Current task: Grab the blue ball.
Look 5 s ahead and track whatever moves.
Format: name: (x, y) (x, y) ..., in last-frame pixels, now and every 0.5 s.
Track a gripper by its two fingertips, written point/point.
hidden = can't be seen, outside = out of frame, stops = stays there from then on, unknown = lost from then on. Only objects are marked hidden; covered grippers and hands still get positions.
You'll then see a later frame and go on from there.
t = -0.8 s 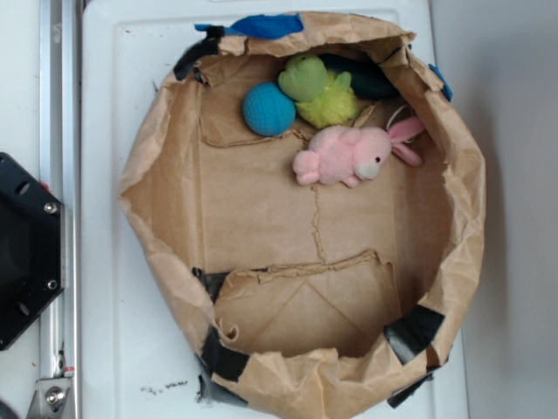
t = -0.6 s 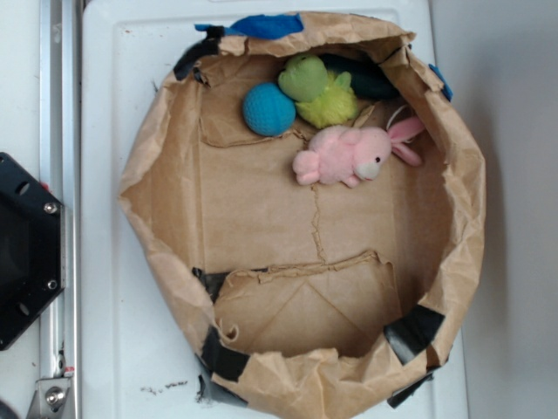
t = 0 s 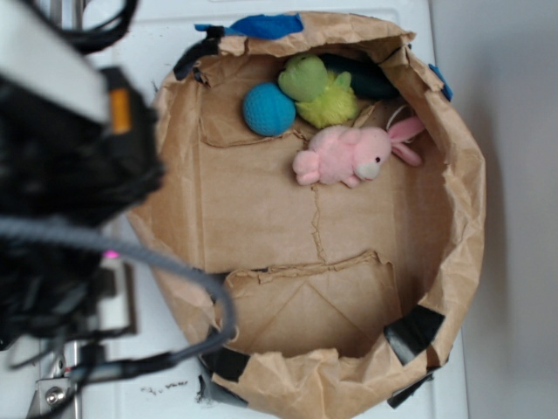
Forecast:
robot's right gripper: (99, 140)/(113, 277) (222, 127)/(241, 239) (249, 113)/(271, 198) (243, 84)/(272, 160) (242, 81)/(274, 154) (238, 68)/(275, 139) (237, 61)/(277, 130) (246, 64)/(283, 133) (265, 64)/(293, 133) (268, 76)/(285, 118) (270, 82)/(281, 111)

